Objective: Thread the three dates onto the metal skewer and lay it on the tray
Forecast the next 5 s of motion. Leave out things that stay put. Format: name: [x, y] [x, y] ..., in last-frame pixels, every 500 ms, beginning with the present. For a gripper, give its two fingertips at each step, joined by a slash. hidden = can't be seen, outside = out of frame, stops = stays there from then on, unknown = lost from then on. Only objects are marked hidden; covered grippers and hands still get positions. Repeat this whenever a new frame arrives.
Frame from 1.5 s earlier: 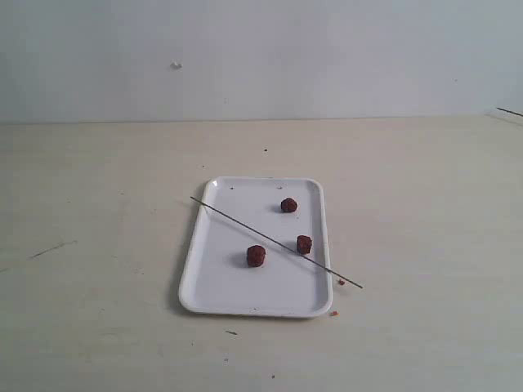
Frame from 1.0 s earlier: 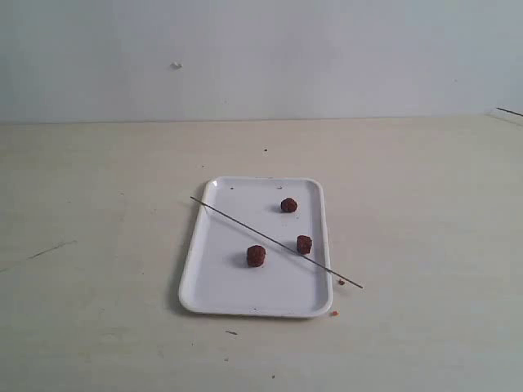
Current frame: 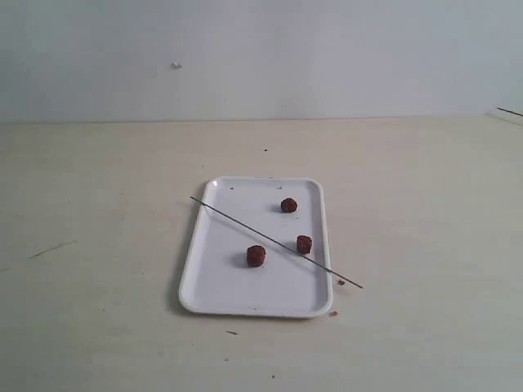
robot's right gripper: outside [448, 168]/[449, 167] [356, 200]/[356, 200] [315, 235]/[327, 224] [289, 253]/[301, 237] [292, 270]/[305, 253] [295, 269]/[307, 252] [295, 272]/[307, 255] [301, 274]/[312, 256] [299, 282]/[311, 264] [305, 278]/[307, 277]

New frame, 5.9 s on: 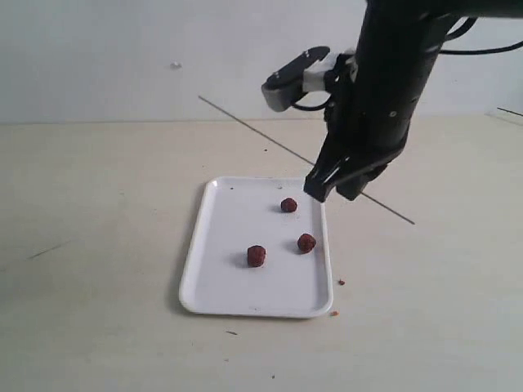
thin metal skewer: [306, 160] [333, 163] [346, 162] [355, 149] [400, 105] [405, 105] [404, 165] [391, 173] [408, 170] [416, 167] [412, 164]
robot's left gripper: outside outside outside outside outside outside [117, 200]/[119, 220] [196, 190]/[193, 228] [237, 199]/[233, 236] [252, 219]/[248, 255] [255, 233]/[253, 268]
robot's right gripper: [343, 194]/[344, 193] [387, 169]/[388, 168] [380, 202]/[382, 201] [385, 198]/[387, 197] [424, 151]/[426, 150] [431, 151]/[433, 151] [436, 201]/[437, 200] [425, 204]/[426, 203] [450, 199]/[451, 198] [443, 199]/[444, 199] [441, 198]/[442, 197]

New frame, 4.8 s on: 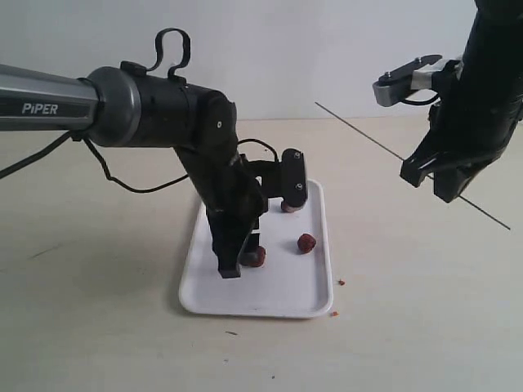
thin metal skewer: [413, 166] [410, 162] [408, 169] [408, 169] [408, 169] [404, 175] [395, 188] [386, 202] [380, 218] [378, 234] [376, 243]
dark red date: [256, 256] hidden hidden hidden hidden hidden hidden hidden [244, 170] [245, 170] [248, 172]
robot's left gripper: [254, 229]/[252, 264] [261, 234]/[260, 270] [261, 240]/[260, 275] [261, 249]/[260, 275] [258, 250]/[257, 276] [249, 249]/[246, 268] [244, 215]/[238, 233] [257, 169]/[251, 188] [249, 164]/[244, 182] [249, 164]/[244, 182] [253, 164]/[248, 183]
robot's right gripper: [441, 198]/[443, 197] [438, 195]/[440, 194] [436, 201]/[437, 201] [436, 201]/[437, 201] [436, 201]/[437, 201] [436, 202]/[437, 201] [424, 213]/[426, 212] [421, 226]/[423, 225] [411, 256]/[412, 255] [412, 261]/[413, 260] [410, 275]/[411, 274]

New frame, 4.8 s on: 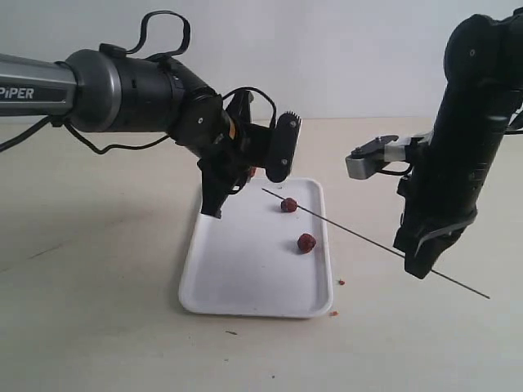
thin metal skewer: [376, 243] [376, 243] [376, 243] [376, 243] [374, 240] [368, 232] [365, 228] [362, 222] [355, 217] [354, 174] [369, 112]
dark red date: [247, 171] [251, 175] [249, 180] [254, 185] [268, 189] [280, 194] [286, 195] [284, 187] [286, 178] hidden [292, 94]
robot's left gripper: [251, 163]/[246, 182] [254, 168]/[249, 187] [252, 170]/[247, 189] [254, 178]/[248, 197] [268, 180]/[262, 199] [285, 187]/[278, 207] [296, 191]/[290, 211] [300, 180]/[289, 218] [300, 134]/[294, 184] [292, 123]/[289, 175] [270, 32]/[284, 91]
robot's right gripper: [410, 275]/[411, 275] [410, 275]/[411, 274] [410, 275]/[411, 274] [410, 275]/[411, 274] [410, 275]/[411, 274] [401, 261]/[401, 260] [398, 254]/[398, 253] [394, 253]/[394, 253] [383, 247]/[383, 246] [376, 199]/[377, 198] [380, 169]/[381, 169]

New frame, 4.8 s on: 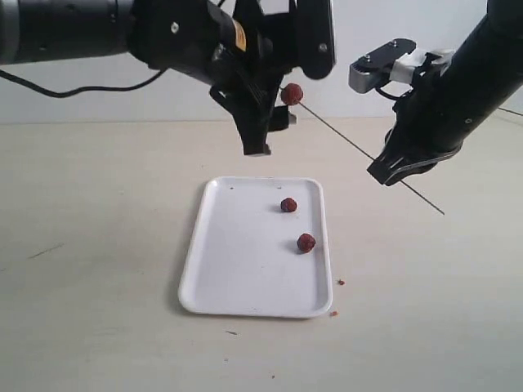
thin metal skewer: [359, 148] [384, 59] [411, 47] [417, 88] [433, 139] [424, 149] stops
dark red date: [292, 94] hidden hidden [382, 37] [408, 109] [400, 121] stops
robot's left gripper: [289, 66]/[292, 125] [221, 43]/[246, 92] [218, 88]/[239, 133] [267, 154]/[265, 203] [280, 134]/[304, 173] [283, 175]/[327, 173] [274, 188]/[317, 185] [274, 199]/[313, 196] [267, 204]/[305, 203] [272, 206]/[310, 207] [275, 206]/[307, 207]
robot's right gripper: [382, 180]/[383, 179] [392, 103]/[393, 103] [408, 83]/[410, 83] [421, 123]/[422, 123] [446, 174]/[448, 174] [437, 183]/[438, 183] [434, 183]/[435, 183] stops

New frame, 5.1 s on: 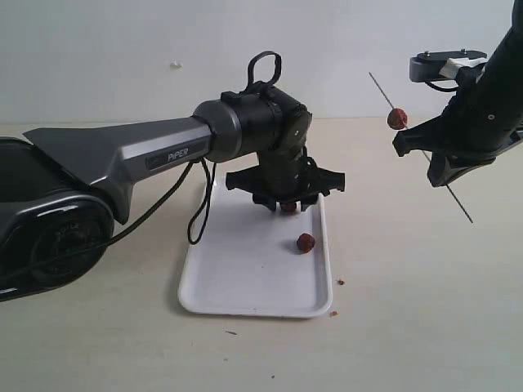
thin metal skewer: [421, 148] [421, 148] [421, 148] [420, 148] [420, 148] [408, 196] [392, 227] [378, 227] [376, 222] [376, 220] [374, 218]
dark red date: [397, 119] [397, 119] [397, 119] [397, 119] [397, 119] [377, 166] [355, 196] [341, 196] [341, 191] stops
dark red date: [288, 205] [288, 205] [288, 205] [288, 205] [288, 205] [280, 182] [280, 162] [288, 151] [281, 141] [292, 138] [300, 139]
robot's left gripper: [275, 207]/[306, 207] [275, 207]/[304, 208] [277, 205]/[306, 205] [280, 206]/[301, 206] [282, 206]/[299, 206] [275, 180]/[293, 181] [272, 165]/[289, 163] [286, 154]/[303, 149] [276, 144]/[292, 138] [285, 141]/[301, 134] [293, 140]/[309, 133]
robot's right gripper: [432, 181]/[434, 181] [432, 182]/[433, 182] [431, 182]/[433, 182] [431, 182]/[433, 182] [431, 182]/[433, 182] [416, 215]/[417, 215] [395, 265]/[396, 265] [391, 262]/[392, 262] [389, 256]/[390, 256] [388, 254]/[390, 254] [388, 251]/[389, 251]

